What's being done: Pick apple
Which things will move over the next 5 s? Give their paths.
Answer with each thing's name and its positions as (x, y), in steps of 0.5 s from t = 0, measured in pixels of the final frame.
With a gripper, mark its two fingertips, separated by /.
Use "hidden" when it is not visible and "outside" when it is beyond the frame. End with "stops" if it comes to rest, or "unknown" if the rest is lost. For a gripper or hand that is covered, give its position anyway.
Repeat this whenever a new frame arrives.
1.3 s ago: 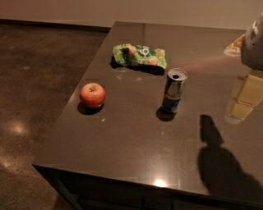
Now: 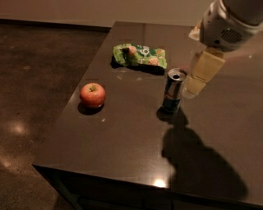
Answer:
red apple: (92, 96) (92, 96) (92, 96) (92, 96) (92, 96) (92, 96) (92, 96) (91, 96) (93, 90) (96, 80) (99, 69)
robot gripper: (187, 96)/(191, 36) (158, 97)/(163, 41) (130, 98)/(135, 46) (117, 105)/(123, 56) (104, 111)/(111, 67) (94, 117)/(103, 76) (94, 115)/(101, 81) (93, 110)/(98, 88) (96, 102)/(99, 83) (100, 92)/(103, 72) (104, 82)/(106, 61)

